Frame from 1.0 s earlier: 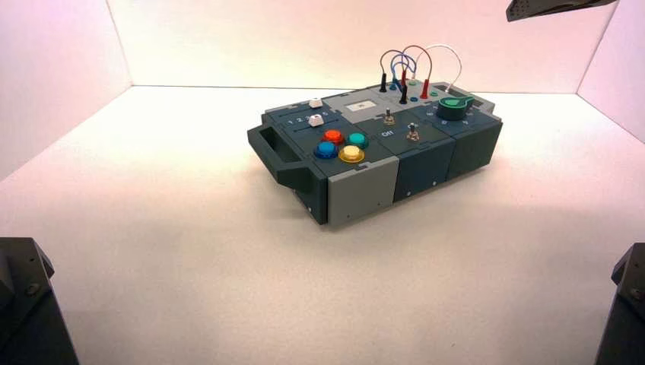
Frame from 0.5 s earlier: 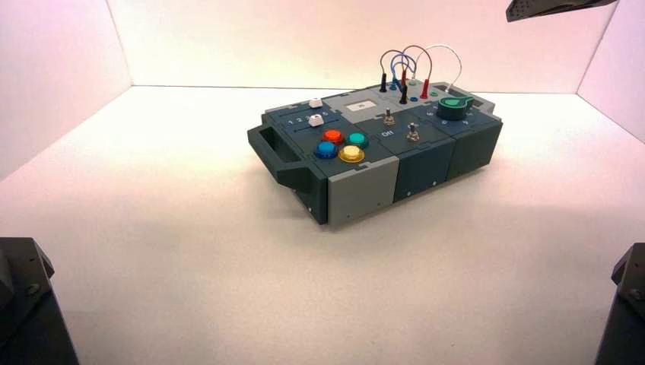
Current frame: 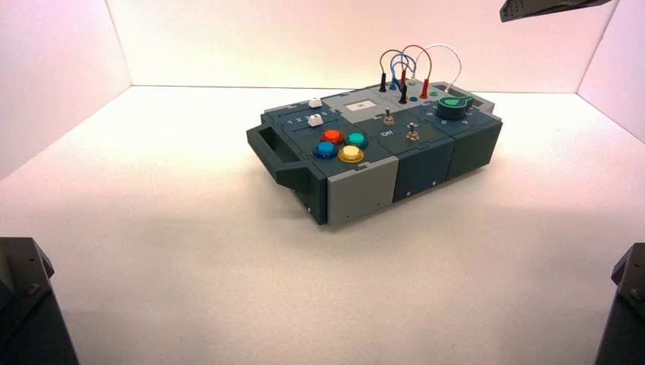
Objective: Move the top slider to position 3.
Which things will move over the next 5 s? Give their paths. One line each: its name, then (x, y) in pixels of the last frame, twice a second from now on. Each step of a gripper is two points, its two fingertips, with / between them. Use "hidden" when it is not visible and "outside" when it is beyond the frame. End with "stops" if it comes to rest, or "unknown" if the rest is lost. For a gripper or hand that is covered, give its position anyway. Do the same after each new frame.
robot's left gripper: outside outside (299, 31)/(299, 31) (318, 60)/(318, 60) (332, 70)/(332, 70) (336, 88)/(336, 88) (336, 97)/(336, 97) (342, 86)/(342, 86) (337, 87)/(337, 87) (333, 89)/(333, 89) (329, 95)/(329, 95)

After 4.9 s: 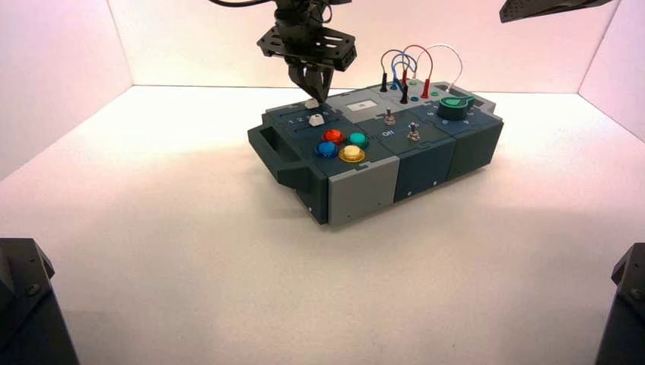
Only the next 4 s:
robot's left gripper: (330, 94)/(330, 94) (328, 97)/(328, 97) (326, 97)/(326, 97) (326, 98)/(326, 98) (325, 98)/(325, 98) (324, 99)/(324, 99) (330, 86)/(330, 86) (330, 65)/(330, 65) (302, 78)/(302, 78)

